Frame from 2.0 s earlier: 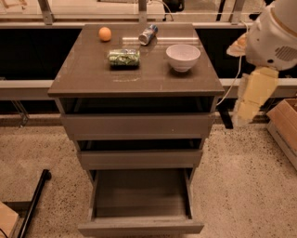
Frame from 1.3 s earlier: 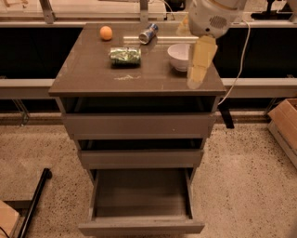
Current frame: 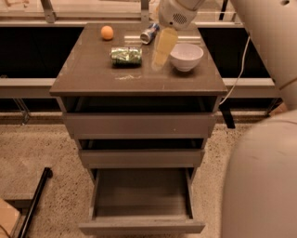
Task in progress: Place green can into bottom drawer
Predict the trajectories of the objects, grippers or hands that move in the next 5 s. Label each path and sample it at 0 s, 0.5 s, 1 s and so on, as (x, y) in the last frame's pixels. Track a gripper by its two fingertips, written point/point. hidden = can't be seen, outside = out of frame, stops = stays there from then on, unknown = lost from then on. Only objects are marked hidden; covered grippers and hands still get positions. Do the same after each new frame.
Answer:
green can: (124, 57) (124, 57) (124, 57) (124, 57) (124, 57) (119, 61) (118, 60) (118, 53) (116, 46) (113, 47) (108, 62)
robot gripper: (156, 68)/(151, 18) (145, 72)/(142, 27) (134, 76)/(132, 36) (128, 80)/(125, 44) (127, 82)/(124, 46) (126, 77)/(126, 53) (127, 71)/(127, 53) (129, 64)/(129, 46) (130, 57)/(128, 38) (128, 58)/(124, 38) (122, 71)/(117, 52)

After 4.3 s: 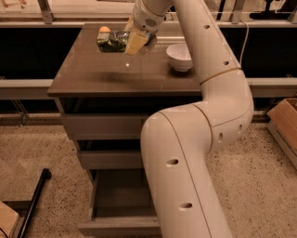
green can: (115, 42) (110, 57) (108, 64) (109, 68) (110, 71) (117, 86) (127, 106) (132, 139) (138, 172) (138, 174) (137, 175)
robot gripper: (130, 53)/(126, 34) (124, 67)/(119, 48) (124, 73)/(117, 53) (126, 75)/(118, 55) (129, 78)/(119, 56) (138, 94)/(126, 70) (148, 118)/(136, 90) (151, 149)/(142, 126) (154, 181)/(147, 161) (152, 182)/(147, 163) (151, 184)/(146, 165)

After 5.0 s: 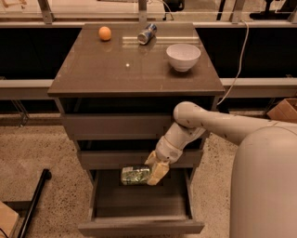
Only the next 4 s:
green can: (137, 175) (139, 182) (142, 191) (143, 194) (141, 200) (142, 201) (146, 195) (145, 197) (144, 198)
robot gripper: (151, 184)/(146, 165) (151, 192)/(148, 173) (150, 202)/(150, 185) (150, 205)/(151, 189) (148, 211)/(149, 195) (148, 212)/(150, 197) (151, 206)/(153, 192) (151, 207)/(152, 193) (150, 209)/(152, 194)

